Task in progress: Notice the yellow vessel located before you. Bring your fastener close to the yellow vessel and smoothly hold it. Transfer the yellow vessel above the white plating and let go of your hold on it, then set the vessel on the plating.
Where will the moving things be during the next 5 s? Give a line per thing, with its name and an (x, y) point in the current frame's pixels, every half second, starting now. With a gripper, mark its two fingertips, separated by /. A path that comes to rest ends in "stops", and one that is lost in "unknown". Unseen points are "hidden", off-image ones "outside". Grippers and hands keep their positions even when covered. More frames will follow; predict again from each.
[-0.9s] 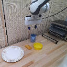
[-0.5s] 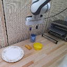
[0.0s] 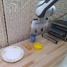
yellow bowl: (38, 46) (38, 46) (38, 46) (38, 46) (38, 46) (38, 46) (38, 46) (37, 44) (35, 39) (29, 39) (20, 42)
gripper: (42, 31)/(37, 32) (44, 35)/(40, 36) (45, 40)/(41, 41) (45, 43)/(40, 45) (44, 45)/(40, 47) (44, 46)/(41, 47) (42, 45)/(42, 46) (41, 42)/(41, 42) (39, 37)/(39, 38) (33, 37)/(33, 37) (25, 39)/(25, 39)

